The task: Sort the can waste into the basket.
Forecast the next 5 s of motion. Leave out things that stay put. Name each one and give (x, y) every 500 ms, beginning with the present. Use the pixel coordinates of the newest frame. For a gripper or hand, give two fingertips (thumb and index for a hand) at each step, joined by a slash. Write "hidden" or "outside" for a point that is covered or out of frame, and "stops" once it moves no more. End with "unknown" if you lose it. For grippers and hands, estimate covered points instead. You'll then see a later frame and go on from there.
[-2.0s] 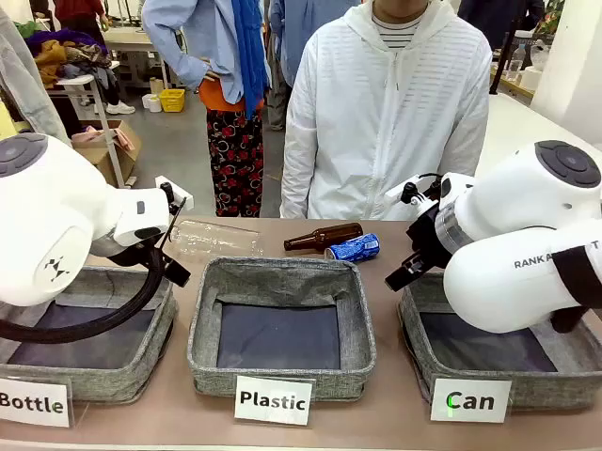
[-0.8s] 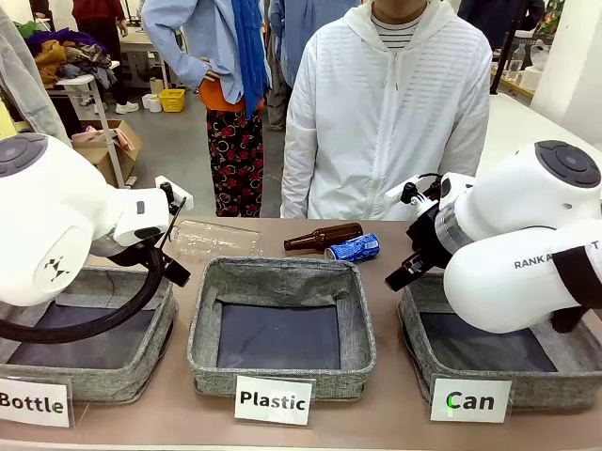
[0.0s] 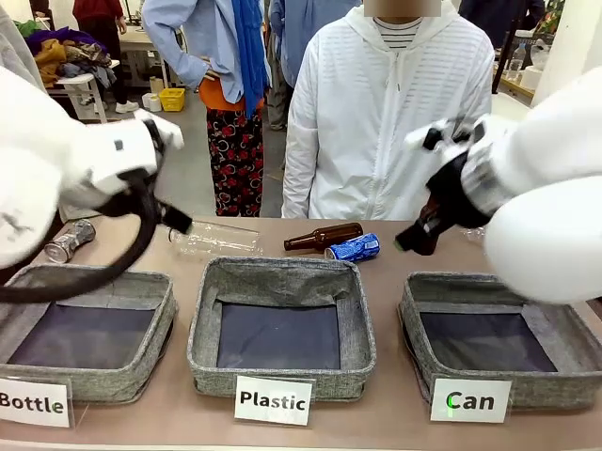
small plastic bottle with pink label: (498, 242) (498, 242) (498, 242) (498, 242) (498, 243) (503, 216) (484, 172) (415, 199) (340, 280) (325, 336) (287, 346)
hand on the right: outside outside (447, 202)/(453, 210) (469, 210)/(492, 218) (479, 247)/(518, 255) (483, 220)/(521, 226) (459, 173)/(494, 173) (390, 195)/(413, 197) (321, 271)/(330, 285) (313, 291)/(324, 307) (348, 205)/(352, 217)
robot's left gripper: (188, 234)/(150, 215) (93, 150)/(47, 151) outside outside outside outside (36, 168)/outside (45, 180)/(0, 179) (58, 192)/(16, 190) (80, 225)/(44, 223) (90, 237)/(54, 236)
robot's right gripper: (434, 224)/(397, 245) (539, 156)/(502, 148) outside outside outside stops

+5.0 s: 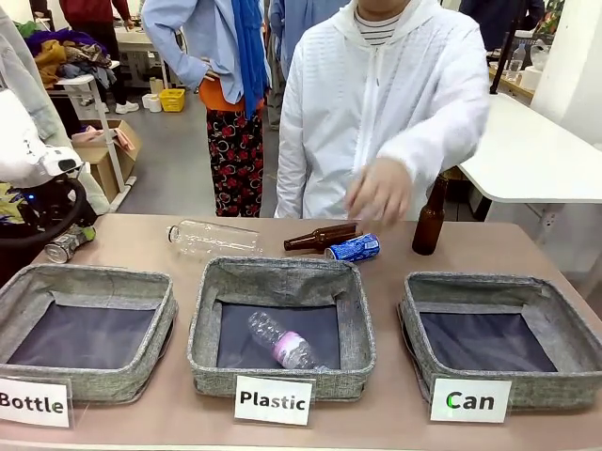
crushed black can: (70, 241) (70, 241) (66, 241) (55, 238) (33, 243) (31, 250) (42, 257) (193, 267) (380, 279) (474, 284) (499, 296)
hand on the left: outside outside outside outside outside outside (312, 208)/(307, 217) (275, 192)/(266, 201) (232, 218)/(213, 234) (241, 225)/(215, 250) outside
hand on the right: (348, 205)/(352, 217) (403, 127)/(402, 131) (401, 175)/(395, 186) (412, 211)/(410, 219) outside outside outside outside outside outside outside
robot's left gripper: (90, 237)/(54, 236) (77, 242)/(67, 241) (71, 245)/(66, 245) (75, 224)/(63, 221) (53, 229)/(52, 219) (3, 275)/(14, 261) (29, 273)/(39, 259) (191, 292)/(202, 273) (411, 305)/(414, 286) (496, 312)/(495, 295) (511, 319)/(512, 297)

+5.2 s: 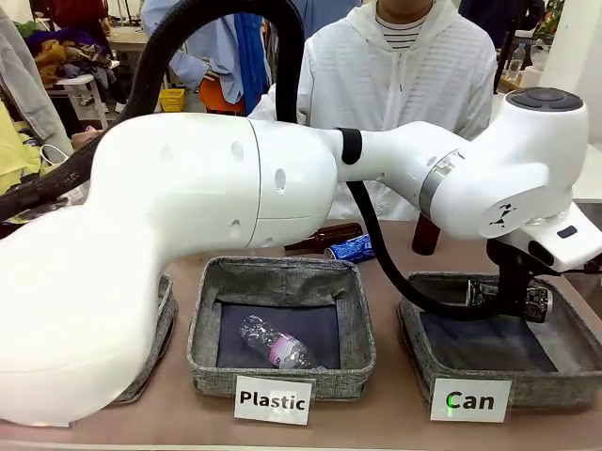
crushed black can: (509, 301) (504, 321) (499, 341) stops
large clear plastic bottle: hidden hidden (284, 265) (281, 289) (278, 314) stops
hand on the left: outside outside (299, 241)/(299, 269) (302, 237)/(297, 258) (308, 216)/(299, 230) (324, 180)/(319, 191) outside outside outside (359, 165)/(360, 176) (391, 181)/(399, 193)
robot's left gripper: (511, 325)/(515, 284) (521, 326)/(524, 286) (526, 324)/(528, 281) (502, 299)/(504, 258) (498, 290)/(498, 249) (489, 280)/(485, 240) (417, 192)/(401, 165) (198, 129)/(195, 126) outside/(27, 223) outside/(18, 236) outside/(17, 234)
robot's right gripper: outside outside outside outside outside outside outside (567, 241)/(568, 193) (545, 245)/(555, 195) stops

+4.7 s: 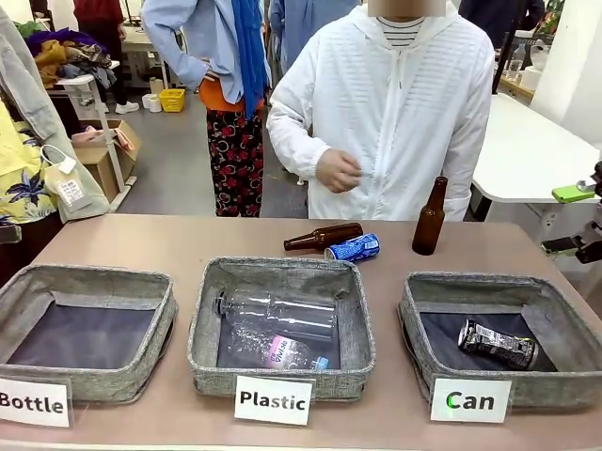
brown glass bottle: (430, 219) (430, 219) (430, 218) (424, 174) (323, 144) (182, 216) (144, 270) (131, 321) (99, 332) (86, 333) (87, 333)
hand on the left: (359, 165)/(360, 176) (412, 192)/(424, 205) (434, 206)/(446, 219) (428, 167)/(436, 178) (332, 137)/(329, 143) (201, 225)/(165, 214) (164, 267)/(127, 262) (151, 298)/(120, 304) (158, 253)/(144, 264) (242, 173)/(235, 182) (305, 201)/(300, 209)
robot's left gripper: outside/(17, 232) outside/(17, 234) outside/(17, 234) outside/(17, 234) outside/(18, 234) outside/(14, 231) outside outside outside outside outside
robot's right gripper: (543, 249)/(552, 198) (544, 249)/(554, 198) (501, 229)/(481, 196) outside outside (540, 219)/(529, 185) (457, 214)/(428, 200) (440, 222)/(408, 212) (422, 219)/(400, 226) (384, 225)/(390, 249) (362, 223)/(377, 252)

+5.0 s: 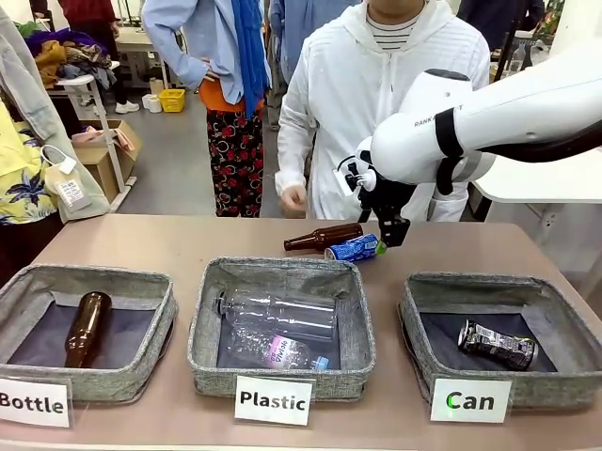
brown glass bottle: (325, 238) (325, 238) (325, 238) (325, 238) (325, 238) (325, 238) (325, 238) (325, 237) (306, 199) (231, 197) (153, 262)
hand on the left: (305, 201)/(300, 209) outside outside outside (327, 184)/(324, 193) (341, 178)/(340, 188) (338, 215)/(346, 229) (337, 224)/(345, 238) (318, 182)/(326, 198) (238, 184)/(226, 201) (168, 259)/(132, 263)
robot's left gripper: outside outside outside/(43, 273) outside/(26, 266) outside/(26, 266) outside/(26, 266) outside/(26, 266) outside/(26, 266) outside/(26, 266) outside/(22, 263) outside
robot's right gripper: (362, 223)/(377, 252) (362, 227)/(377, 255) (355, 237)/(369, 265) (352, 241)/(366, 268) (389, 225)/(405, 257) (518, 257)/(538, 294) outside outside (580, 235)/(585, 217) (559, 234)/(563, 225) (523, 241)/(527, 235)

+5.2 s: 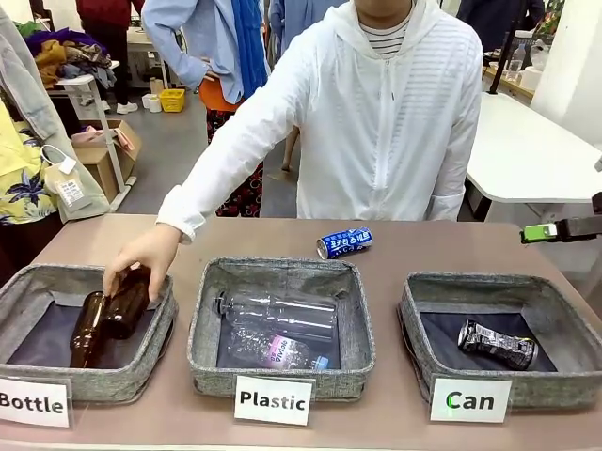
brown glass bottle: (130, 297) (127, 307) (123, 318) stops
hand on the left: (153, 299)/(109, 294) (189, 246)/(159, 248) (224, 193)/(209, 201) (313, 159)/(309, 169) outside outside outside outside outside outside outside
robot's left gripper: outside outside outside outside/(39, 269) (52, 298)/(86, 296) (42, 292)/(78, 290) stops
robot's right gripper: (520, 240)/(523, 234) (520, 240)/(524, 233) (532, 239)/(537, 233) (500, 216)/(500, 225) (428, 185)/(425, 212) (379, 206)/(388, 239) (359, 219)/(371, 250) (344, 225)/(354, 255) (346, 235)/(354, 256) (346, 238)/(352, 254) (351, 230)/(357, 246)

